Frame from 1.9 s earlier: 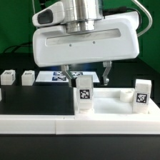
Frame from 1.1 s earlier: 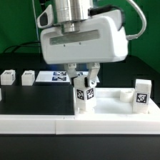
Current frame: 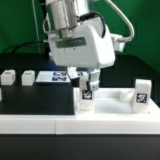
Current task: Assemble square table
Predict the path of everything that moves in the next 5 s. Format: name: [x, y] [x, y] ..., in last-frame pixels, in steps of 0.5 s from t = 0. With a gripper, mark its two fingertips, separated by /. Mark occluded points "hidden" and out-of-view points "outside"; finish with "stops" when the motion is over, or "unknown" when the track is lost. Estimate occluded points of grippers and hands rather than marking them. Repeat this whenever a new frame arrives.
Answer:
gripper: [78, 86]/[90, 89] [72, 87]/[96, 88] [73, 96]/[105, 94] [79, 95]/[93, 95] [85, 94]/[93, 97] [88, 95]/[91, 100] [75, 94]/[98, 99] [72, 92]/[104, 91] [80, 92]/[96, 91] [82, 90]/[94, 92] [88, 90]/[89, 94]

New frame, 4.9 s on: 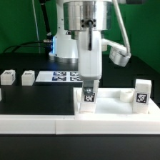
gripper: [87, 90]/[90, 94] [85, 89]/[90, 95] [76, 90]/[98, 96] [73, 92]/[105, 94] [81, 92]/[96, 94] [86, 91]/[91, 95] [93, 92]/[88, 95] [85, 92]/[93, 97] [76, 92]/[100, 96] [77, 95]/[102, 97] [80, 94]/[89, 98]

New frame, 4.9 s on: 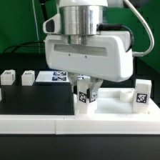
gripper: [80, 95]/[90, 98] [85, 92]/[84, 98] [87, 92]/[81, 97] [89, 90]/[78, 99] [111, 57]/[101, 64] [111, 59]/[101, 66] [111, 59]/[101, 66] [105, 61]/[100, 67] [93, 61]/[109, 64] [90, 63]/[114, 65] [66, 75]/[93, 77]

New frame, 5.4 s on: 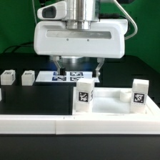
white tagged table leg: [85, 97] [85, 97] [85, 97] [85, 97] [84, 97] [84, 96] [81, 96] [80, 96] [92, 94] [97, 91] [97, 87]
white tagged table leg: [139, 97] [139, 97] [139, 97] [139, 97] [139, 97] [139, 97] [135, 97] [131, 94] [129, 87] [122, 82] [103, 79]
white square tabletop: [108, 105] [108, 105] [108, 105] [108, 105] [108, 105] [108, 105] [105, 105] [100, 103] [96, 100] [89, 97] [78, 97]
gripper: [64, 75]/[92, 77] [61, 82]/[88, 82] [56, 101]/[83, 103] [66, 103]/[85, 104] [72, 103]/[76, 104] [72, 103]/[76, 104] [72, 103]/[76, 104] [63, 104]/[66, 104] [61, 105]/[64, 104] [61, 106]/[63, 105] [66, 108]/[66, 108]

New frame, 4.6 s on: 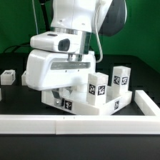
white tagged table leg: [97, 90] [97, 87] [94, 83] [97, 81] [116, 83] [124, 83] [123, 83] [122, 80] [118, 78] [113, 78] [112, 83]
white tagged table leg: [120, 81] [98, 78] [75, 76] [64, 75] [77, 73] [82, 72] [82, 72] [83, 69] [77, 67] [71, 66] [69, 75]
white square tabletop: [88, 97] [75, 97] [65, 97] [67, 98] [84, 96] [92, 97] [92, 97] [94, 95] [91, 94] [88, 95] [91, 102]
gripper: [60, 106]/[63, 105] [70, 110]/[69, 109] [74, 110]/[72, 109] [81, 110]/[78, 109] [85, 109]/[82, 108] [121, 107]/[118, 105] [122, 107]/[119, 106] [131, 105]/[128, 104] [130, 106]/[127, 104] [126, 106]/[124, 105] [128, 110]/[126, 109]

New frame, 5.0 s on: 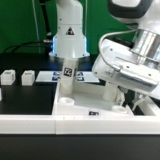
white tagged table leg: [112, 83] [111, 83] [110, 83] [116, 82] [120, 82] [119, 82] stops
white tagged table leg: [69, 75] [68, 76] [66, 78] [72, 80] [76, 81] [75, 82] stops
white square tabletop: [91, 102] [90, 102] [90, 103] [98, 103] [103, 103] [102, 104] stops
gripper: [128, 110]/[126, 109] [128, 110]/[125, 109] [127, 110]/[125, 110] [136, 108]/[133, 108] [140, 108]/[137, 107] [139, 109]/[127, 107] [148, 81]/[119, 69] [138, 65]/[109, 51] [138, 66]/[108, 52] [92, 48]/[66, 33] [67, 36]/[48, 24]

